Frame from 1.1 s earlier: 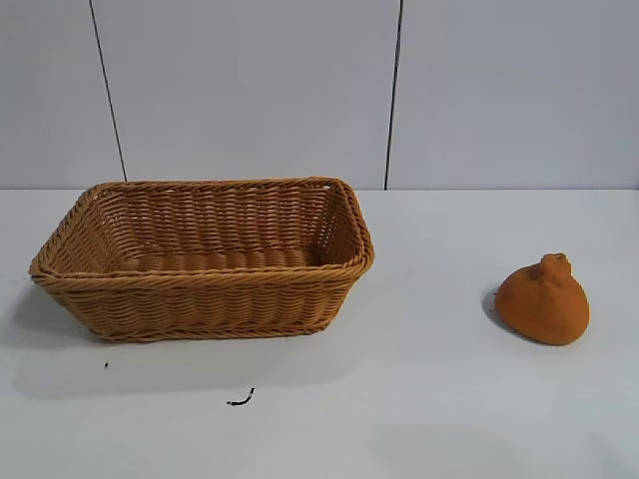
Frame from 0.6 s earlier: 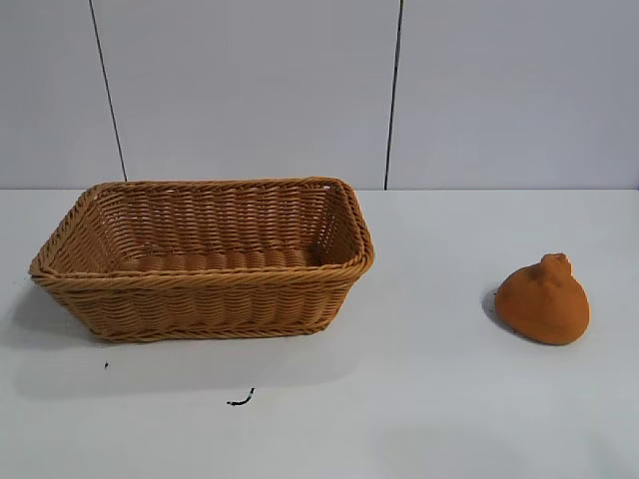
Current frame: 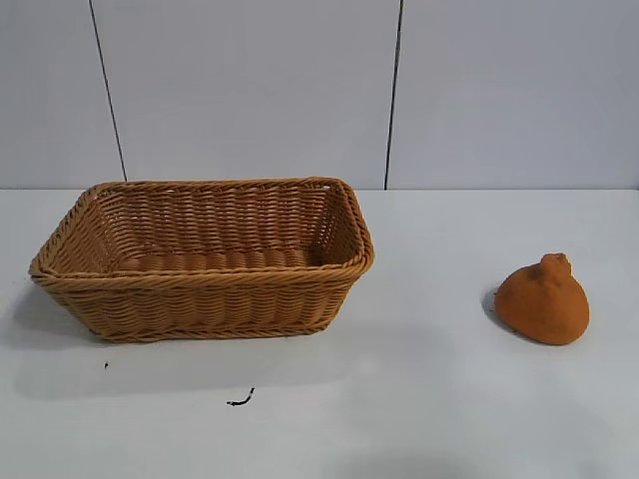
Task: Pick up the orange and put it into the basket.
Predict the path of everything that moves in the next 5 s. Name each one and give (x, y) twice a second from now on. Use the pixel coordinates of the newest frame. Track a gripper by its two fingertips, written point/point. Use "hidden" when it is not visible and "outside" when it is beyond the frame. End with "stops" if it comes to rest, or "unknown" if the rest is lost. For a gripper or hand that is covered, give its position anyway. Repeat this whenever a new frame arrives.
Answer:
orange fruit with knobby top: (542, 301) (542, 301) (542, 301) (542, 301) (547, 292) (542, 179) (476, 121) (317, 132) (235, 186) (237, 261) (236, 263)
black robot gripper: outside outside (531, 140)/(637, 157) (501, 273)/(600, 286) (532, 292)/(580, 274) (530, 183)/(577, 162) (465, 125)/(511, 103) (308, 138)/(350, 117) (216, 186)/(270, 172) (198, 251)/(277, 245) (298, 207)/(381, 205)

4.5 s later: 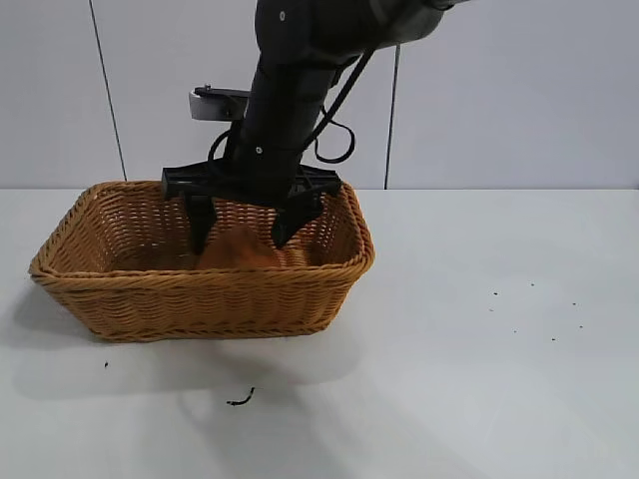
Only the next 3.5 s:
black robot gripper: (198, 253)/(278, 247) (302, 205)/(386, 204) (407, 157)/(494, 160) (504, 121)/(587, 126) (573, 130)/(620, 135) (612, 135)/(637, 140) outside outside

